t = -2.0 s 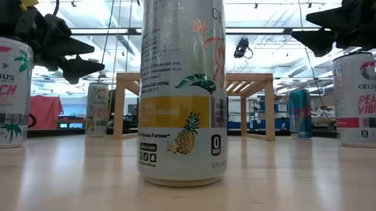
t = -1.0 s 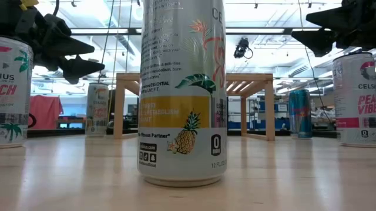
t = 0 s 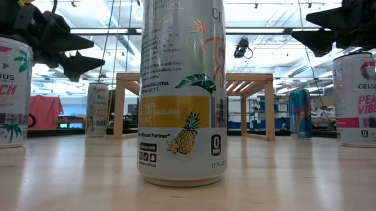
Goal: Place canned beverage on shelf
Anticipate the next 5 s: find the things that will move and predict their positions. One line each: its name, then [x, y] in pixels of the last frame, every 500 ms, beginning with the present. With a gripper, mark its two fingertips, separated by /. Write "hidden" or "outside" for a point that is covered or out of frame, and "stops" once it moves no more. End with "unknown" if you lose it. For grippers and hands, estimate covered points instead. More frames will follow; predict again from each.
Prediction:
robot's left gripper: [104, 63]/[93, 47] [106, 60]/[91, 46] [105, 62]/[92, 44] [105, 62]/[92, 41] [106, 63]/[95, 43] [106, 60]/[97, 39] [100, 39]/[87, 15] [93, 47]/[79, 22] [92, 42]/[78, 12] [98, 56]/[91, 31] [121, 41]/[114, 13]
robot's right gripper: [305, 20]/[290, 36] [305, 20]/[290, 36] [305, 20]/[290, 36] [305, 20]/[290, 36] [305, 20]/[290, 36] [305, 20]/[290, 36] [305, 20]/[290, 36] [305, 20]/[290, 36] [305, 20]/[290, 36] [305, 20]/[290, 36] [304, 9]/[291, 29]

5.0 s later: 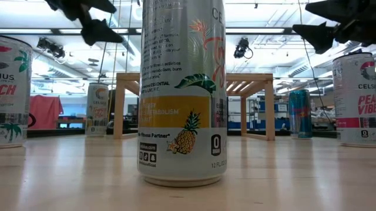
robot's left gripper: [122, 42]/[115, 14] [152, 50]/[151, 28] [175, 74]/[177, 57] [189, 81]/[192, 64] [208, 85]/[216, 69] [207, 86]/[212, 76] [207, 85]/[211, 77] [181, 38]/[181, 25] [168, 14]/[167, 5] [156, 35]/[157, 27] [158, 54]/[159, 47]
robot's right gripper: [304, 9]/[291, 29] [302, 11]/[291, 29] [301, 10]/[292, 28] [300, 13]/[291, 30] [300, 13]/[291, 30] [300, 14]/[291, 30] [300, 14]/[291, 31] [300, 15]/[291, 31] stops

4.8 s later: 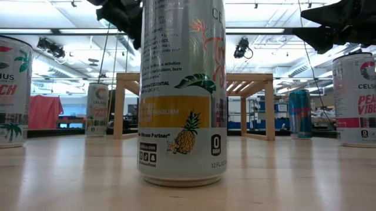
robot's left gripper: [158, 48]/[159, 41] [156, 57]/[157, 49] [156, 57]/[155, 51] [155, 57]/[155, 51] [155, 58]/[155, 50] [154, 58]/[155, 50] [155, 61]/[157, 55] [157, 59]/[159, 53] [157, 46]/[159, 39] [160, 29]/[160, 18] [160, 9]/outside
robot's right gripper: [299, 16]/[290, 33] [299, 18]/[290, 34] [299, 18]/[290, 34] [299, 18]/[290, 34] [299, 18]/[290, 34] [298, 20]/[290, 36] [298, 20]/[290, 36] [298, 19]/[290, 36] [298, 19]/[290, 36] [301, 5]/[293, 25] outside/[295, 12]

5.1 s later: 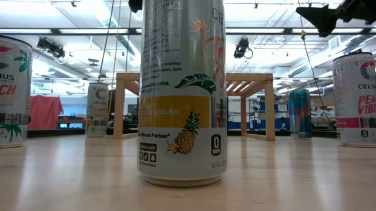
white and pink Celsius Peach Vibe can: [358, 100] [358, 100] [358, 100] [358, 100] [358, 100] [358, 100] [358, 100] [354, 93] [346, 82] [329, 68] [275, 42]
robot's left gripper: [158, 9]/outside [157, 3]/outside outside stops
robot's right gripper: outside/[296, 11] outside/[310, 11] outside/[333, 30] [355, 13]/[333, 42] [357, 43]/[341, 62] [356, 46]/[342, 65] [361, 54]/[345, 70] [365, 74]/[350, 86] [356, 78]/[349, 87] [330, 41]/[328, 53] [274, 17]/[277, 26]

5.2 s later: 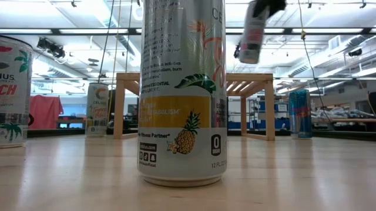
white and pink Celsius Peach Vibe can: [254, 32] [232, 38] [232, 34] [229, 28] [220, 22] hidden hidden hidden hidden hidden hidden
robot's left gripper: outside outside outside [184, 8]/outside [205, 22]/[210, 10] [212, 21]/[216, 8] [209, 24]/[214, 15] [207, 33]/[212, 25] [201, 32]/[206, 24] [187, 43]/[192, 36] [180, 49]/[185, 43]
robot's right gripper: [252, 17]/[256, 25] [229, 23]/[234, 30] [232, 18]/[237, 26] [230, 8]/[232, 19] outside/[224, 13] outside/[217, 11] outside/[217, 12] outside/[218, 5] outside stops

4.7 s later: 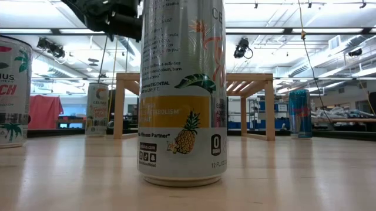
robot's left gripper: [185, 43]/[189, 37] [183, 48]/[187, 41] [183, 49]/[189, 43] [179, 57]/[187, 50] [180, 55]/[187, 47] [175, 40]/[182, 31] [163, 12]/outside outside stops
robot's right gripper: outside outside outside outside outside outside outside outside/[200, 11] [186, 15]/[191, 25] [186, 22]/[191, 32] [182, 28]/[187, 37]

